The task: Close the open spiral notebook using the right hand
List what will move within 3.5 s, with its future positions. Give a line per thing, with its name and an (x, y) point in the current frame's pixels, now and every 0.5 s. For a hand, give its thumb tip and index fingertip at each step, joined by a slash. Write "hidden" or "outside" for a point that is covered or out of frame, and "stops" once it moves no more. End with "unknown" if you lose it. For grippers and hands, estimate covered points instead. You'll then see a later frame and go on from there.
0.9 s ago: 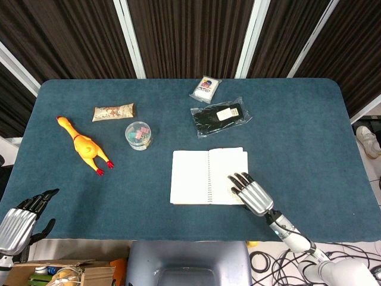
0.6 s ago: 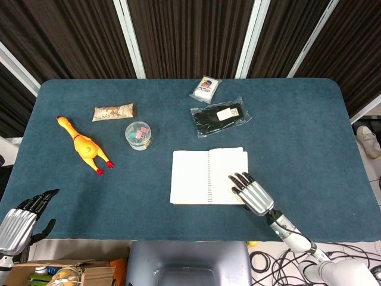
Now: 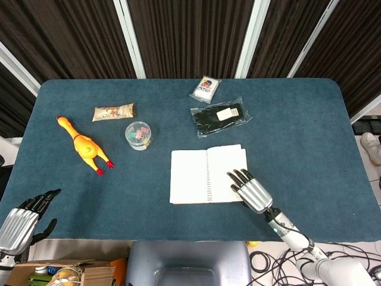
spiral notebook: (208, 175) (207, 173) (196, 173) (190, 174) (188, 174) stops
right robot hand: (238, 198)/(231, 186) (231, 194)/(224, 182) (215, 191)/(207, 180) (200, 191)/(191, 180) (192, 189)/(178, 174) (190, 187)/(172, 166) (210, 186)/(194, 162) (267, 195)/(258, 163)

